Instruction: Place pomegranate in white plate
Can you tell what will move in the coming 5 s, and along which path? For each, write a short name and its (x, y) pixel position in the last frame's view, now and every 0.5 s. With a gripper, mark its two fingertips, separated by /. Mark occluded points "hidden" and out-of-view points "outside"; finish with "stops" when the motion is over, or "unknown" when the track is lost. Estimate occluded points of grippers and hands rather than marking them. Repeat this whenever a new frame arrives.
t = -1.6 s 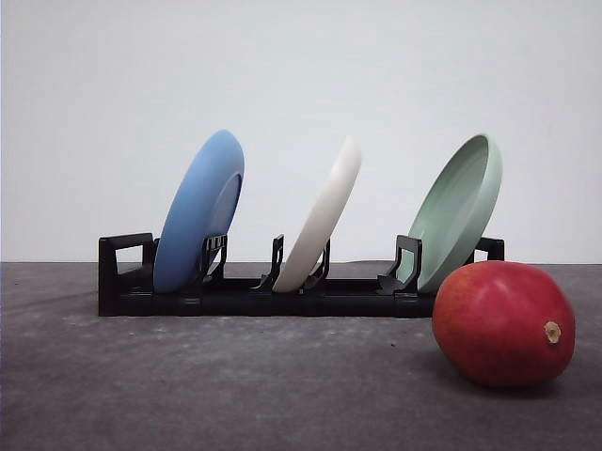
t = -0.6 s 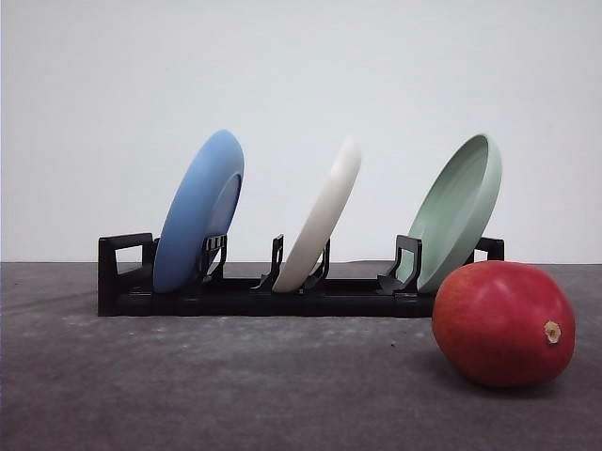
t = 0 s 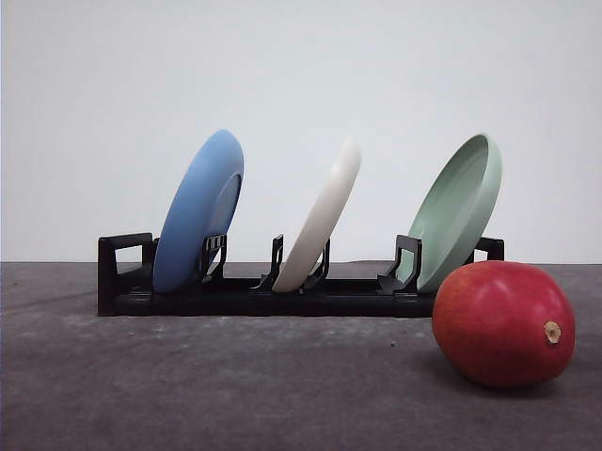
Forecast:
white plate: (318, 214) (318, 214) (318, 214) (318, 214) (318, 214) (318, 214) (318, 214) (315, 204) (304, 153) (254, 82) (164, 77)
robot's left gripper: outside (43, 63)/(44, 63) (52, 46)/(76, 37) (177, 59)/(201, 48) (291, 123)/(321, 122) (335, 199)/(367, 201) (353, 211)/(354, 211) (351, 196)/(352, 196) (338, 112)/(339, 112) outside outside
robot's right gripper: outside outside (600, 116)/outside stops

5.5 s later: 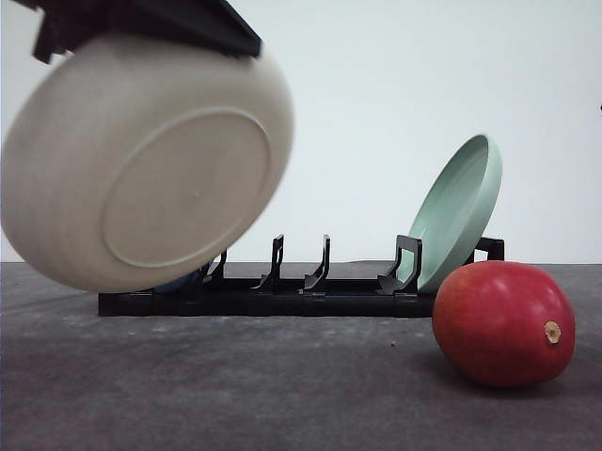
white plate: (147, 162) (231, 280) (253, 325) (246, 365) stops
red pomegranate: (503, 323) (503, 323) (503, 323) (503, 323) (503, 323) (503, 323) (503, 323) (503, 323) (502, 324) (444, 281) (374, 259)
robot's left gripper: (270, 69)/(271, 69) (357, 274)/(358, 275) (363, 333)/(373, 359) (319, 266)/(357, 279) (116, 194)/(150, 179) outside/(7, 163) outside stops
robot's right gripper: outside outside outside outside outside (585, 103)/outside (524, 132)/(571, 160) (442, 254)/(524, 273) (442, 348)/(518, 361) (405, 294)/(468, 307) (235, 232)/(295, 255)

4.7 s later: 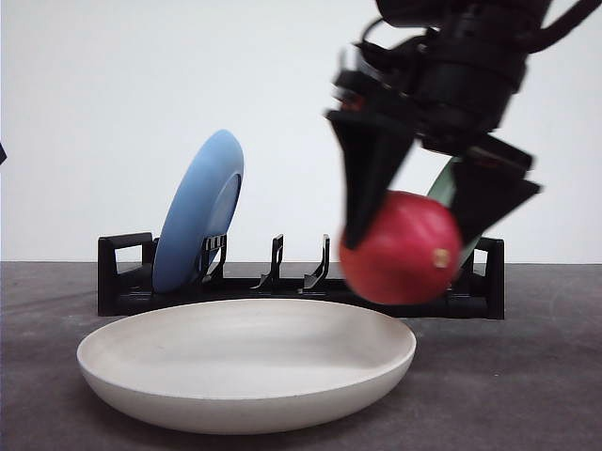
red pomegranate: (400, 247) (351, 269) (303, 292) (255, 314) (255, 313) (253, 312) (253, 311) (250, 310) stops
robot's right gripper: (380, 277)/(440, 291) (222, 238)/(284, 259) (194, 315)/(259, 326) (193, 323)/(269, 333) (194, 214)/(272, 239) (326, 154)/(385, 184) (515, 194)/(579, 215) (567, 210)/(571, 211) stops

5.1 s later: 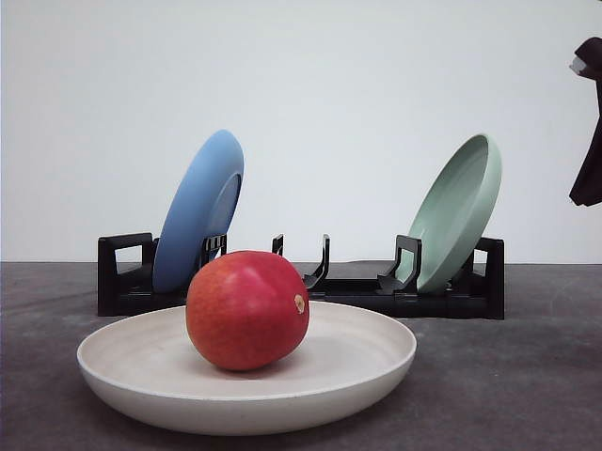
robot's right gripper: (567, 209)/(570, 210) (567, 209)/(571, 210) (568, 205)/(572, 206) outside outside outside stops

